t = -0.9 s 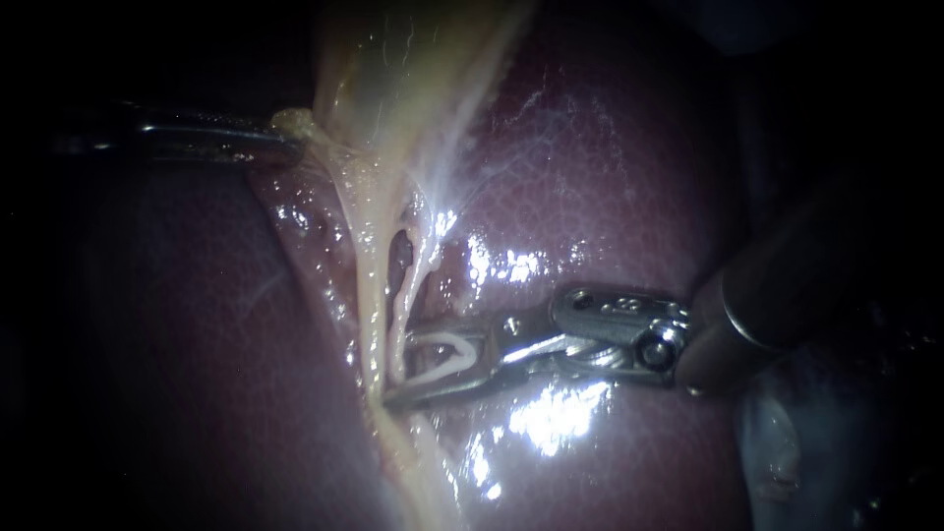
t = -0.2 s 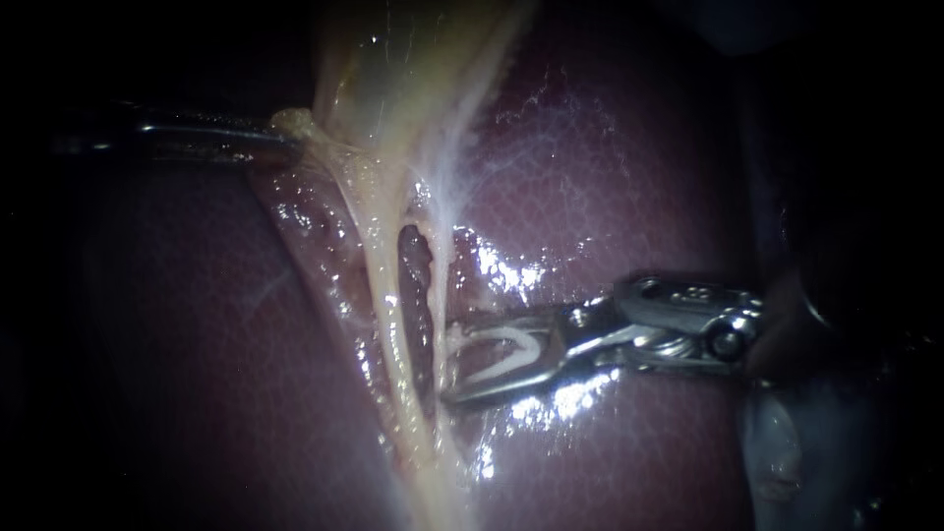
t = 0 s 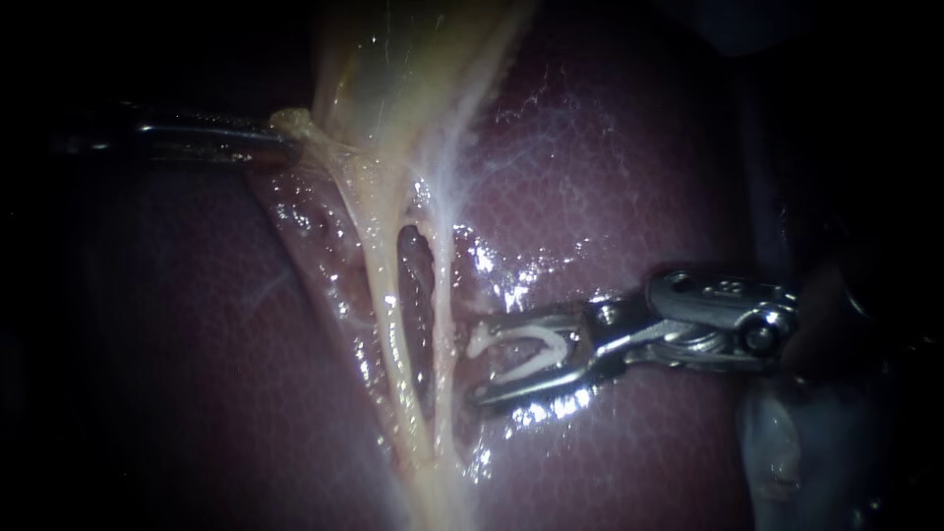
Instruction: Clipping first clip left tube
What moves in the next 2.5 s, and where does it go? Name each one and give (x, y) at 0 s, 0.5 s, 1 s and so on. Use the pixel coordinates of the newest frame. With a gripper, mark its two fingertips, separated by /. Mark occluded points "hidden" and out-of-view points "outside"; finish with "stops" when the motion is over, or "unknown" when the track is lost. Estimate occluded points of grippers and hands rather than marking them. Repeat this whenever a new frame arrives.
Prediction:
white surgical clip: (519, 354) (485, 364) (463, 366) (445, 366) (416, 386) (398, 398)
right gripper: (476, 324)/(472, 398) (441, 335)/(438, 417) (420, 344)/(417, 414) (406, 345)/(401, 413) (372, 366)/(378, 437) (351, 379)/(364, 451)

